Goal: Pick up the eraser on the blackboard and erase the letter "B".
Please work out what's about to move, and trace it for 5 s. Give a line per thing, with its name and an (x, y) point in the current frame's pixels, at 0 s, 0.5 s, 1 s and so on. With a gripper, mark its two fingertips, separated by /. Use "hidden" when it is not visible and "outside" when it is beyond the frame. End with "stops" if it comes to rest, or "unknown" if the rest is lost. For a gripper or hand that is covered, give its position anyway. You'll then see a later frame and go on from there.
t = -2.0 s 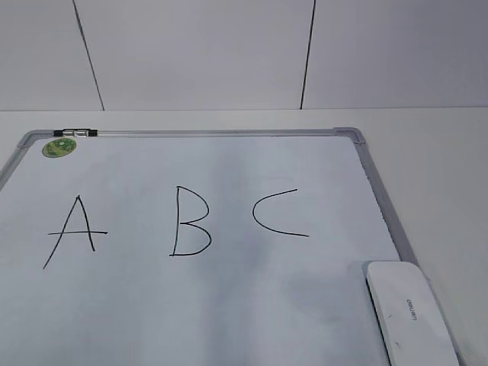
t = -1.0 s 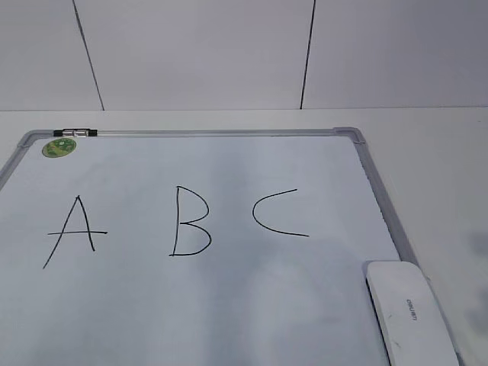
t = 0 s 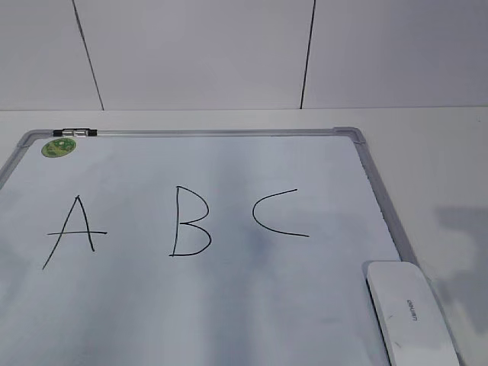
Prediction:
robot's right gripper: outside outside outside (454, 302)/outside (459, 305)/outside (459, 305)/outside (459, 305)/outside (457, 302)/outside (456, 299)/outside stops

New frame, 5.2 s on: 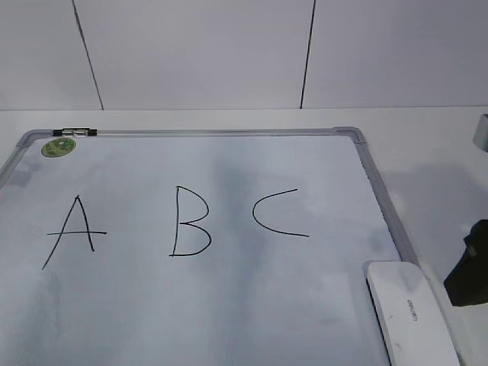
robot's right gripper: (455, 298)/outside (463, 301)/outside (445, 304)/outside (424, 302)/(478, 305) (395, 317)/(448, 316) (389, 300)/(441, 301) (384, 296)/(441, 297) (381, 319)/(440, 320) (381, 316)/(438, 318) (382, 329)/(438, 330) (386, 329)/(435, 328)

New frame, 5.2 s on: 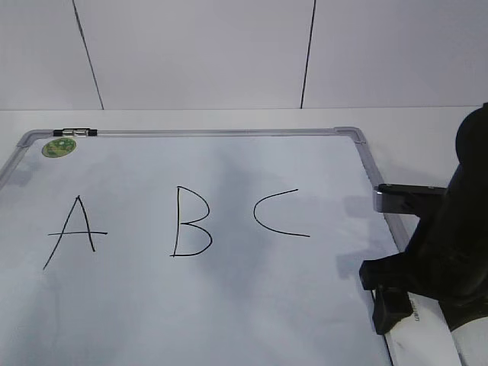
white board eraser: (415, 318) (410, 309) (406, 300) (345, 259) (274, 230) (207, 249) (190, 258) (188, 257) (190, 249) (193, 234) (203, 204)
robot's right gripper: (387, 329)/(435, 328) (385, 315)/(434, 314) (377, 302)/(427, 303) (347, 226)/(392, 222) (257, 211)/(297, 198) (183, 252)/(220, 232) (168, 263)/(204, 242) (170, 263)/(204, 239) (176, 259)/(208, 235) (180, 239)/(212, 219) (191, 205)/(221, 190)

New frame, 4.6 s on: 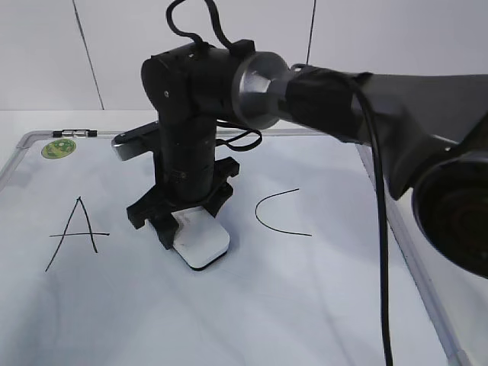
white board eraser: (193, 233) (205, 200) (224, 180) (209, 187) (182, 202) (169, 213) (171, 222) (176, 240) (189, 231) (202, 223) (225, 201)
robot's right gripper: (181, 234)/(213, 214) (194, 201)/(225, 187) (223, 178)/(252, 167) (207, 181)/(236, 168) (158, 208)/(189, 191) (150, 217)/(182, 199) (149, 227)/(185, 209) (160, 250)/(195, 229) (168, 252)/(201, 230) (186, 228)/(219, 211) (215, 200)/(246, 187)

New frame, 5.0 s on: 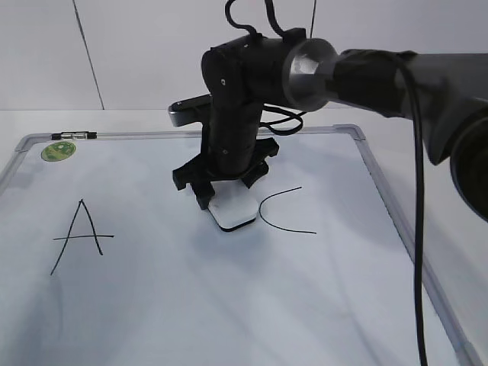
white board eraser: (227, 199) (192, 211) (177, 213) (234, 176) (246, 155) (306, 109) (370, 154) (371, 184) (375, 200) (375, 202) (371, 201)
robot's right gripper: (213, 201)/(244, 188) (156, 219)/(190, 204) (164, 214)/(195, 197) (225, 176)/(254, 166) (233, 157)/(263, 149) (280, 107)/(316, 101) (345, 155)/(387, 148) (345, 193)/(384, 185) (359, 199)/(398, 194) (353, 204)/(389, 198) (351, 204)/(387, 198)

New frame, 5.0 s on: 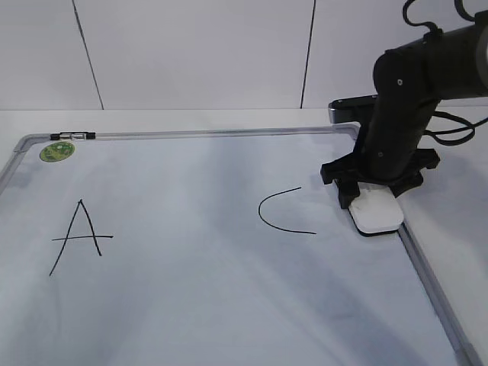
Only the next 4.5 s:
robot's right gripper: (351, 204)/(387, 198) (352, 204)/(388, 198) (352, 204)/(388, 199) (350, 205)/(389, 199) (349, 204)/(392, 198) (353, 196)/(396, 190) (355, 177)/(398, 172) (342, 148)/(385, 144) (334, 144)/(374, 142) (331, 145)/(371, 143)

